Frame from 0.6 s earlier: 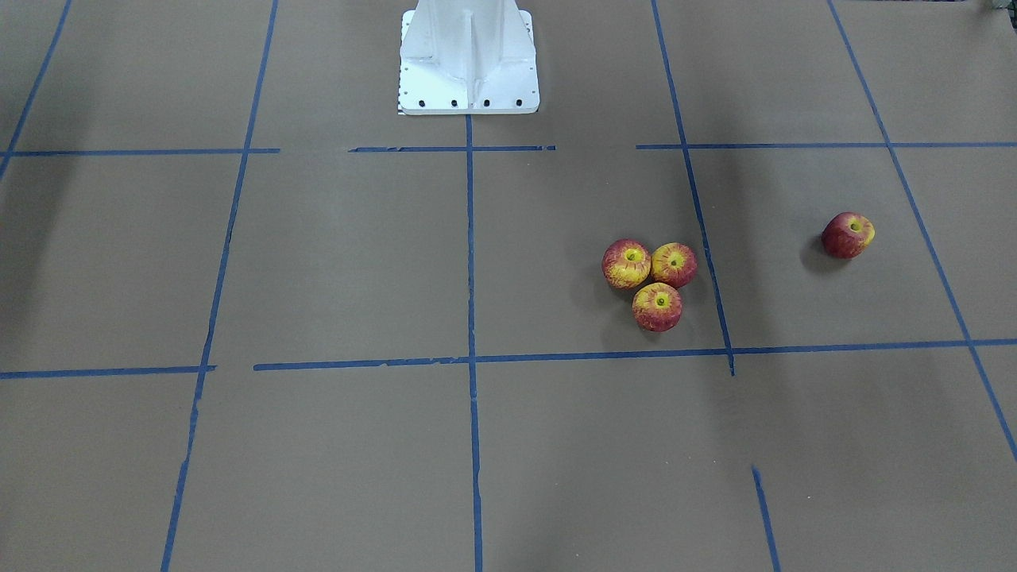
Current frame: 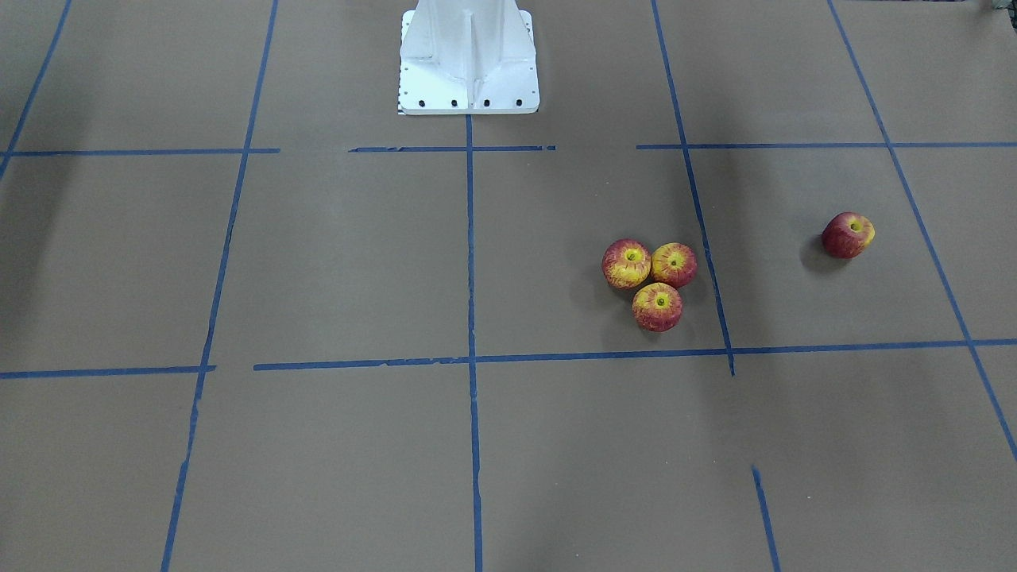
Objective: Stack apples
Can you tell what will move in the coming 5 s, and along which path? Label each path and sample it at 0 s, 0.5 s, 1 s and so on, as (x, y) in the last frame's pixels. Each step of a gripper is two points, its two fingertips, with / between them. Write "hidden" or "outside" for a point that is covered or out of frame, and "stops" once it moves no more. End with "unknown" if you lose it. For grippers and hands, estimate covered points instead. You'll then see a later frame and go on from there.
red apple: (847, 235) (847, 235) (847, 235) (847, 235) (848, 235) (848, 235) (820, 236) (770, 237) (720, 238) (679, 241) (665, 252)
robot's left gripper: outside outside (966, 232)/(911, 224) (892, 241)/(838, 236) (884, 233)/(831, 230) (875, 235)/(823, 232) (867, 242)/(821, 238) (823, 239)/(783, 233) (739, 245)/(698, 241) (681, 246)/(638, 245) (687, 260)/(644, 261)

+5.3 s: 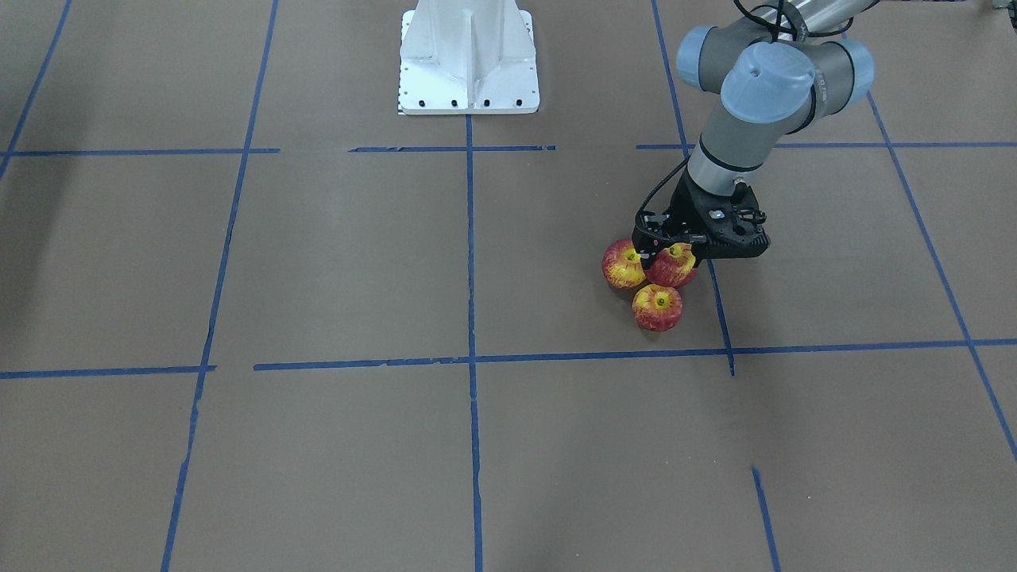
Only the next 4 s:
robot's left gripper: (689, 267)/(646, 269) (678, 263)/(635, 264) (687, 259)/(632, 261) (753, 257)/(689, 255) (944, 241)/(870, 225) outside/(1015, 210) outside outside outside

